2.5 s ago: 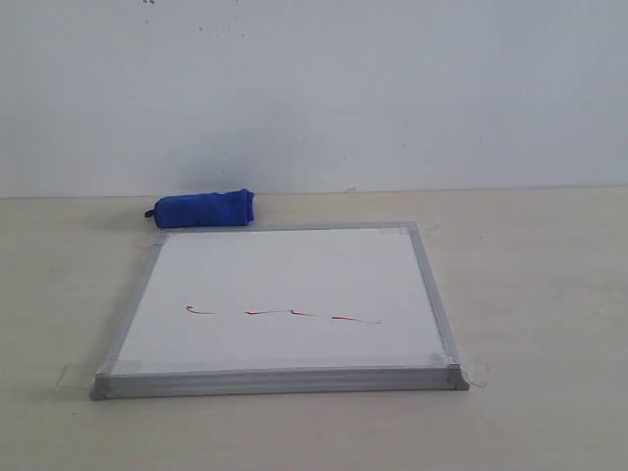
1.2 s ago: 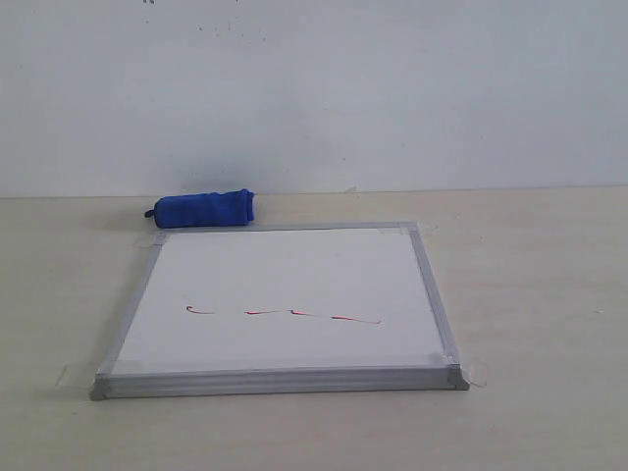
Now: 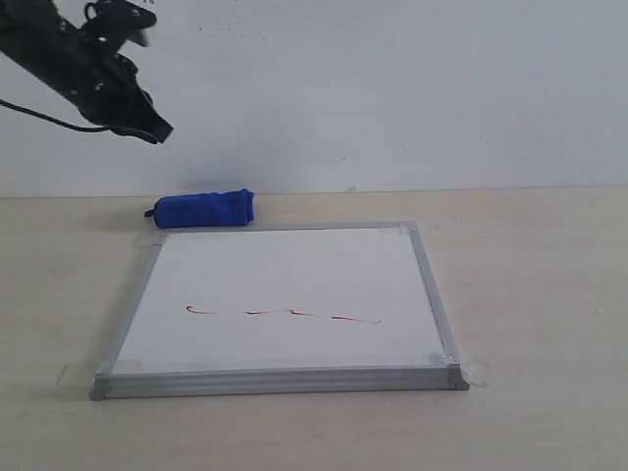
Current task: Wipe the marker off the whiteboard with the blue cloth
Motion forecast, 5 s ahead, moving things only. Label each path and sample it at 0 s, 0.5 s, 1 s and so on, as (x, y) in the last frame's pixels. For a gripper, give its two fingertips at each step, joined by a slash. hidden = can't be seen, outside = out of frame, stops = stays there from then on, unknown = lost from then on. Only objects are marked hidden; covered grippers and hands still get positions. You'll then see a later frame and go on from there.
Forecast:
blue rolled cloth: (204, 209) (204, 209) (204, 209) (204, 209) (204, 209) (204, 209) (202, 200) (196, 179) (186, 233) (182, 273) (186, 293)
robot's left gripper: (163, 136)/(166, 138) (213, 165)/(215, 167) (191, 182)/(214, 208) (187, 173)/(204, 203) (187, 194)/(201, 224) (194, 196)/(204, 220) (195, 194)/(197, 199) (184, 169)/(188, 173) (168, 227)/(173, 230) (184, 280)/(191, 281) (177, 299)/(183, 301)

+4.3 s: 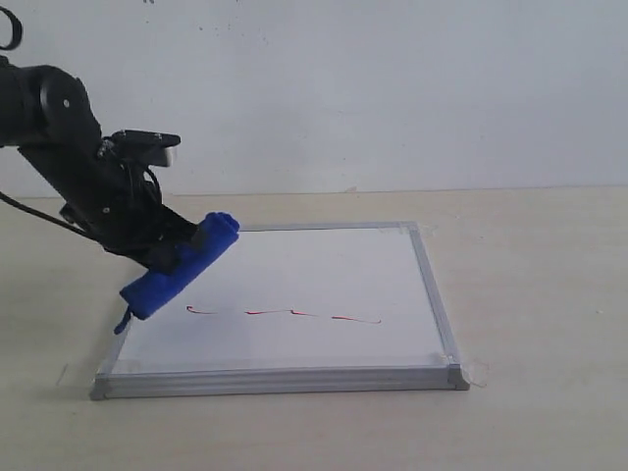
blue rolled cloth: (181, 265) (185, 285) (189, 305) (191, 314) (186, 311) (147, 285) (185, 300) (191, 299) (179, 291) (166, 288) (213, 300)
robot's left gripper: (168, 265)/(175, 267) (182, 285)/(188, 286) (173, 300)/(186, 304) (157, 300)/(195, 314) (171, 310)/(181, 314) (126, 268)/(136, 272) (177, 304)/(186, 308) (228, 308)/(237, 314) (230, 306)/(238, 311) (141, 291)/(151, 295) (211, 304)/(219, 309)

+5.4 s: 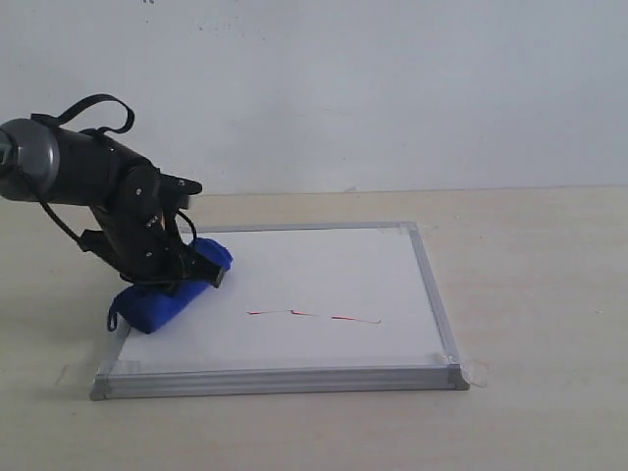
blue rolled cloth: (172, 286) (242, 303) (245, 302) (225, 296) (239, 296) (245, 304) (218, 299) (272, 299) (338, 303) (350, 305) (266, 287)
robot's left gripper: (166, 293)/(176, 296) (233, 310)/(243, 315) (236, 308)/(246, 311) (271, 311)/(280, 316) (228, 302)/(238, 305) (235, 292)/(245, 294) (299, 309)/(310, 313) (247, 297)/(257, 300) (238, 286)/(248, 290) (347, 307)/(357, 312) (272, 295)/(282, 299)

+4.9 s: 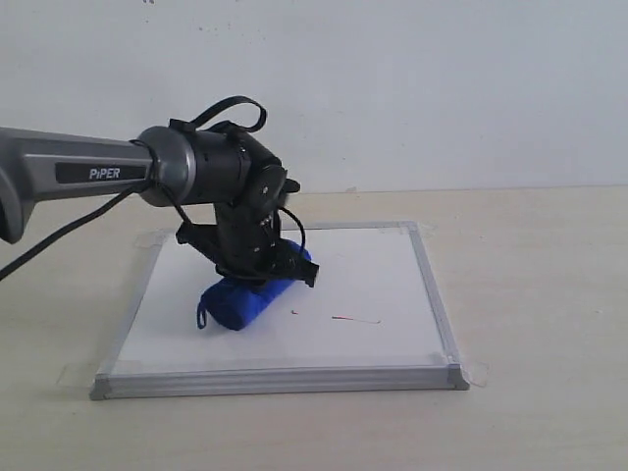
blue rolled cloth: (256, 285) (306, 294) (302, 299) (297, 303) (269, 295) (366, 314) (297, 279) (335, 297) (373, 316) (387, 322) (384, 318)
robot's left gripper: (253, 289)/(263, 292) (296, 293)/(305, 299) (256, 312)/(265, 318) (285, 309)/(294, 315) (268, 304)/(277, 310) (355, 318)/(364, 324) (290, 282)/(299, 287) (370, 308)/(379, 314) (350, 328)/(359, 334) (309, 292)/(318, 296) (325, 307)/(334, 312)

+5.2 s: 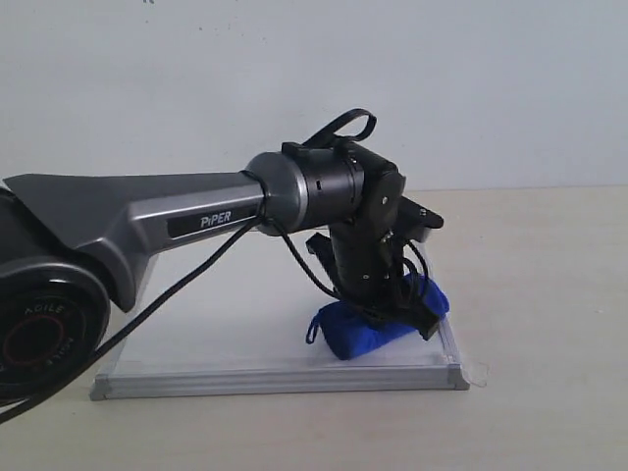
blue rolled cloth: (383, 317) (378, 307) (378, 297) (386, 289) (433, 263) (476, 261) (480, 280) (477, 274) (474, 274) (472, 281) (475, 290)
robot's left gripper: (372, 322)/(381, 329) (308, 293)/(317, 296) (390, 314)/(400, 318) (335, 293)/(345, 296) (434, 272)/(444, 269) (476, 268)/(485, 261) (485, 289)/(492, 281) (478, 292)/(486, 285) (473, 287)/(481, 279) (469, 301)/(476, 293) (467, 301)/(478, 290)

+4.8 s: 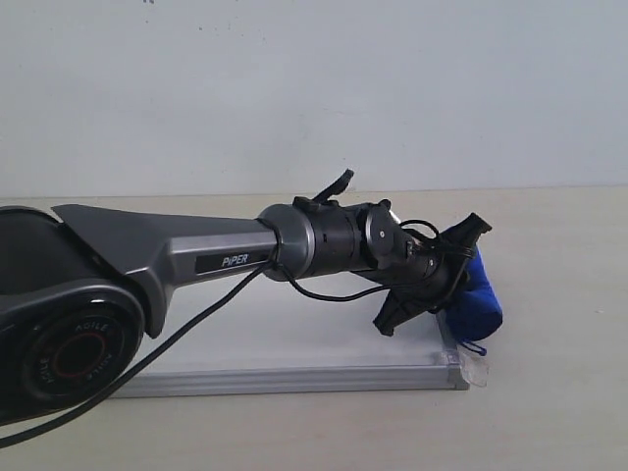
robot's left gripper: (469, 300)/(476, 292) (457, 312)/(489, 278) (456, 301)/(493, 269) (378, 254)/(383, 254) (361, 271)/(366, 273) (276, 390)/(281, 392) (233, 354)/(238, 357) outside outside stops

